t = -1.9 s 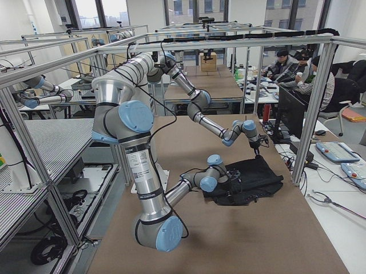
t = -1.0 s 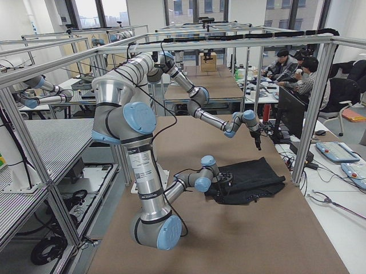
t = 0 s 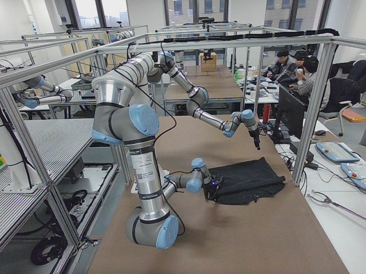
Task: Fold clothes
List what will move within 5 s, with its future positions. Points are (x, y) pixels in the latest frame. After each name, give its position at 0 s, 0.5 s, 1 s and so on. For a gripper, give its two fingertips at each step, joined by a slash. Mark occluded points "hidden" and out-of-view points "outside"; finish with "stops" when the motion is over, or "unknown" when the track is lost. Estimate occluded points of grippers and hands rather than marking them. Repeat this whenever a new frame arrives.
black garment: (245, 181) (243, 181) (239, 181) (235, 182) (234, 182) (234, 183) (234, 183) (234, 183) (234, 183) (234, 185) (234, 187)
left gripper: (214, 201)/(217, 200) (211, 195)/(213, 195) (204, 191)/(207, 190) (199, 190)/(202, 189) (205, 191)/(207, 189) (210, 191)/(213, 189) (216, 190)/(218, 188) (219, 191)/(222, 189) (222, 193)/(225, 191) (226, 198)/(228, 197) (222, 194)/(225, 193)

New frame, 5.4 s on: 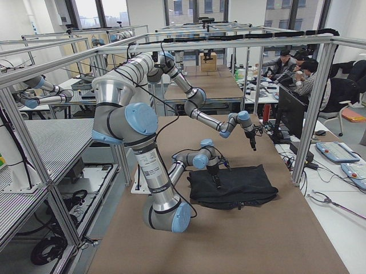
left gripper: (218, 188)/(221, 187) (212, 191)/(215, 189) (206, 194)/(209, 191) (204, 194)/(207, 191) (201, 194)/(204, 191) (198, 194)/(201, 191) (198, 194)/(201, 191) (200, 195)/(202, 192) (200, 196)/(203, 193) (198, 197)/(201, 195) (196, 198)/(198, 196)

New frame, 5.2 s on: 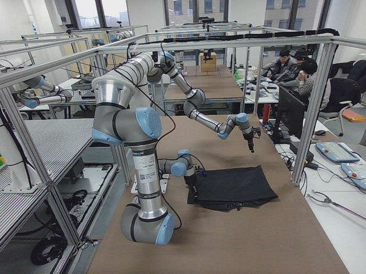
left gripper: (195, 198)/(197, 197) (188, 197)/(190, 196) (196, 194)/(198, 192) (203, 191)/(205, 189) (203, 191)/(206, 189) (204, 191)/(206, 189) (204, 191)/(206, 189) (203, 192)/(206, 190) (203, 192)/(206, 191) (203, 193)/(206, 191) (199, 195)/(202, 193)
right gripper: (252, 153)/(254, 152) (251, 153)/(254, 152) (244, 154)/(247, 152) (235, 155)/(238, 153) (213, 158)/(216, 157) (192, 162)/(195, 160) (186, 167)/(189, 166) (185, 169)/(188, 167) stops

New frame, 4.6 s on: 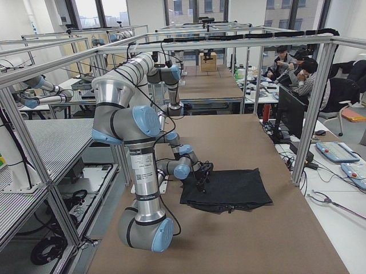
black garment: (226, 190) (226, 190) (226, 190) (226, 190) (226, 190) (226, 190) (225, 189) (221, 185) (219, 183) (224, 182) (228, 182)
left gripper: (203, 193)/(206, 191) (197, 196)/(200, 194) (192, 199)/(194, 197) (186, 202)/(189, 201) (187, 202)/(189, 201) (188, 202)/(190, 201) (188, 198)/(190, 197) (187, 187)/(190, 186) (193, 179)/(195, 178) (208, 177)/(210, 176) (223, 174)/(226, 173)
right gripper: (185, 172)/(188, 170) (185, 172)/(188, 170) (186, 172)/(188, 170) (186, 172)/(188, 171) (186, 172)/(188, 171) (186, 172)/(188, 171) (185, 169)/(188, 168) (184, 157)/(186, 156) (188, 150)/(190, 149) (202, 149)/(204, 148) (216, 148)/(218, 147)

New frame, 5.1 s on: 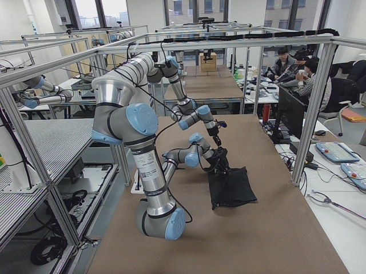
black garment: (229, 182) (232, 184) (236, 186) stops
left gripper: (227, 174)/(229, 172) (237, 180)/(239, 179) (246, 187)/(248, 186) (247, 190)/(250, 189) (245, 192)/(248, 190) (243, 194)/(246, 191) (243, 194)/(246, 190) (246, 192)/(248, 189) (247, 190)/(249, 187) (246, 187)/(248, 185) (239, 189)/(241, 186)
right gripper: (220, 148)/(222, 147) (229, 154)/(231, 153) (237, 161)/(239, 159) (241, 162)/(244, 161) (243, 161)/(245, 160) (244, 160)/(246, 159) stops

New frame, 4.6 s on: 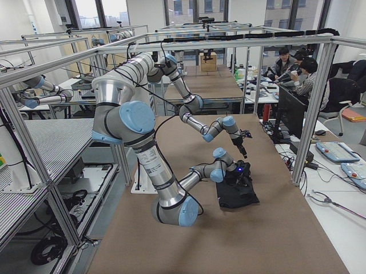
left gripper: (245, 187)/(248, 184) (236, 189)/(239, 187) (237, 189)/(240, 186) (238, 190)/(240, 187) (238, 192)/(240, 189) (241, 190)/(243, 188) (245, 188)/(247, 186) (252, 185)/(255, 183) (256, 183)/(258, 181) (251, 184)/(253, 182) (246, 185)/(248, 182)
right gripper: (245, 159)/(248, 158) (245, 159)/(248, 158) (245, 159)/(248, 158) (245, 159)/(248, 158) (245, 159)/(248, 158) (245, 159)/(248, 158) (245, 159)/(248, 158) (244, 158)/(247, 157) (240, 159)/(243, 158) (233, 162)/(235, 161) (225, 165)/(228, 164)

